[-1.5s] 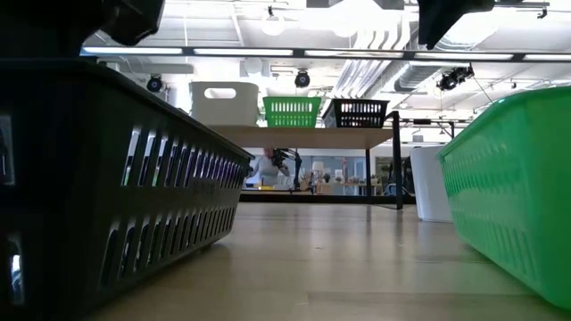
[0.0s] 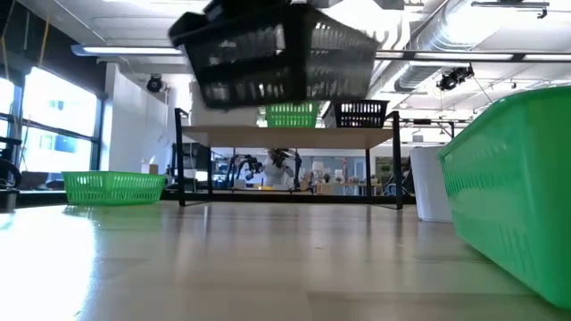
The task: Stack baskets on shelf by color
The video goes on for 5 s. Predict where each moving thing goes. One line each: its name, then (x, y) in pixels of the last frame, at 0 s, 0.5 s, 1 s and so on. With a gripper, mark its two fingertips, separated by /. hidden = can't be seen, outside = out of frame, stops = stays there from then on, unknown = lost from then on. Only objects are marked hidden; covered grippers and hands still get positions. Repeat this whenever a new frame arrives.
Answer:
black slotted basket: (278, 58) (294, 58) (310, 58) (320, 60) (322, 60) (339, 49) (349, 56) (354, 61) (353, 53) (347, 38) (350, 34)
robot's left gripper: (272, 74)/(273, 73) (307, 45)/(307, 45) (305, 48)/(305, 48) (302, 49)/(302, 49) (302, 47)/(302, 47) (321, 32)/(321, 32) (321, 34)/(324, 32) (309, 34)/(322, 27) (292, 25)/(302, 19) (280, 33)/(289, 30) (269, 45)/(278, 45)
robot's right gripper: outside outside outside outside (372, 14)/(385, 23) (371, 22)/(384, 30) (378, 38)/(379, 38) (381, 41)/(381, 41) (384, 40)/(384, 40) (367, 23)/(367, 23) (371, 31)/(371, 31)

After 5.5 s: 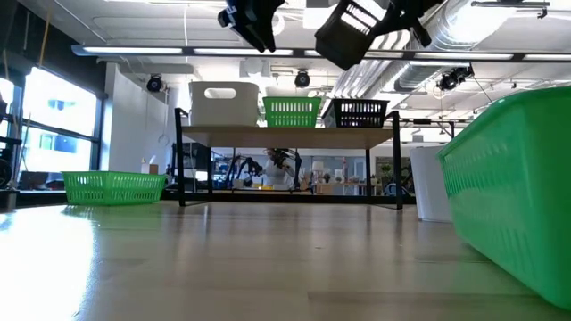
black slotted basket: (350, 32) (349, 23) (353, 22) (356, 58) (352, 77) (354, 82) (357, 81) (356, 84) (354, 85) (354, 100) (355, 110)
robot's right gripper: (371, 35)/(371, 35) (373, 24)/(373, 24) (374, 20)/(374, 20) (372, 53)/(372, 53) (368, 71)/(368, 71) (367, 76)/(367, 76) (370, 75)/(370, 75) (369, 77)/(369, 77) (367, 76)/(367, 76) (364, 74)/(370, 79) (365, 63)/(371, 69)

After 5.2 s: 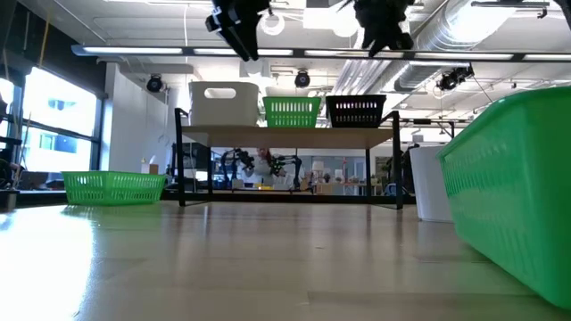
robot's left gripper: (246, 60)/(254, 60) (213, 63)/(218, 60) (169, 46)/(167, 34) (145, 38)/(135, 22) (115, 51)/(101, 43) (89, 88)/(74, 87) (101, 107)/(108, 110) (107, 118)/(121, 121) (96, 139)/(112, 142) (89, 153)/(107, 158) (83, 167)/(103, 173)
robot's right gripper: (363, 49)/(368, 56) (356, 32)/(360, 39) (355, 9)/(360, 18) outside (412, 37)/(418, 41) (428, 46)/(434, 50) (423, 45)/(429, 50) (421, 50)/(426, 55) stops

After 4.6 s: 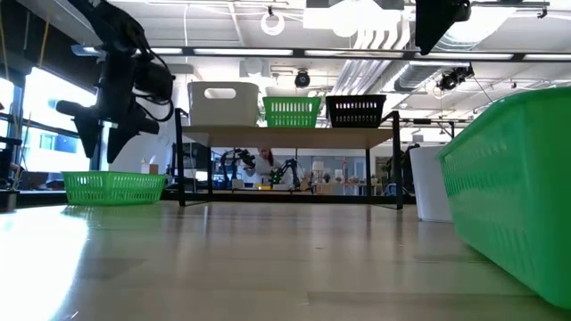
green slotted basket: (114, 187) (114, 187) (114, 187) (110, 187) (119, 177) (128, 152) (143, 90) (153, 24) (164, 2) (171, 1) (196, 11)
robot's left gripper: (89, 157)/(108, 161) (81, 168)/(101, 176) (79, 176)/(92, 182) (81, 179)/(83, 180) (92, 167)/(93, 167) (103, 140)/(103, 140) (123, 86)/(124, 86) (133, 19)/(133, 18) outside (149, 2)/(149, 2) (176, 10)/(177, 9)
robot's right gripper: (419, 49)/(423, 54) (419, 48)/(423, 54) (420, 48)/(424, 53) (420, 47)/(424, 53) (420, 47)/(423, 53) (417, 47)/(421, 52) (414, 46)/(418, 52) (408, 46)/(413, 52) (402, 44)/(406, 50) (376, 23)/(378, 32) (376, 15)/(376, 26)

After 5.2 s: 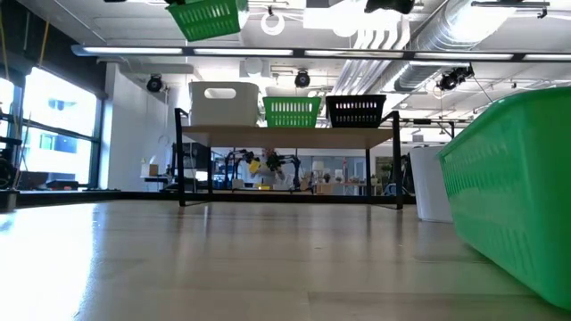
green slotted basket: (208, 16) (222, 21) (228, 37) (232, 54) (239, 57) (247, 52) (255, 50) (262, 62) (285, 65) (300, 51) (299, 32)
robot's left gripper: (185, 11)/(185, 11) (196, 15)/(197, 15) (199, 28)/(200, 27) (198, 46)/(199, 45) (201, 46)/(202, 46) (209, 41)/(209, 41) (221, 36)/(222, 36) (217, 38)/(223, 34) (213, 45)/(233, 32) (215, 33)/(227, 23) (209, 21)/(217, 11)
robot's right gripper: outside/(368, 11) outside outside outside outside (255, 29)/(254, 34) (264, 60)/(262, 61) (263, 60)/(263, 60) (297, 66)/(297, 66) (306, 41)/(306, 41) (298, 19)/(298, 19)

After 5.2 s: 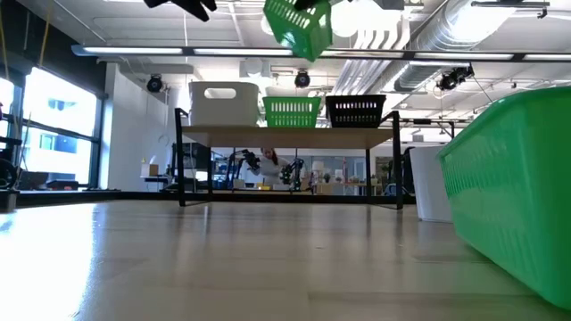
green slotted basket: (298, 25) (309, 41) (305, 53) (301, 64) (297, 76) (294, 88) (296, 93) (297, 99) (296, 109) stops
robot's left gripper: (208, 21)/(214, 13) (207, 26)/(213, 19) (199, 41)/(206, 37) (198, 45)/(205, 41) (197, 47)/(205, 43) (197, 47)/(205, 43) (197, 47)/(205, 43) (197, 47)/(205, 43) (197, 47)/(205, 43) (190, 48)/(196, 44) (172, 63)/(177, 59)
robot's right gripper: (296, 11)/(296, 11) (307, 36)/(307, 36) (299, 58)/(299, 58) (301, 64)/(301, 64) (300, 74)/(300, 74) (298, 89)/(298, 89) (300, 92)/(300, 92) (301, 93)/(302, 92) (301, 82)/(302, 82) (318, 68)/(320, 71) (348, 56)/(351, 59)

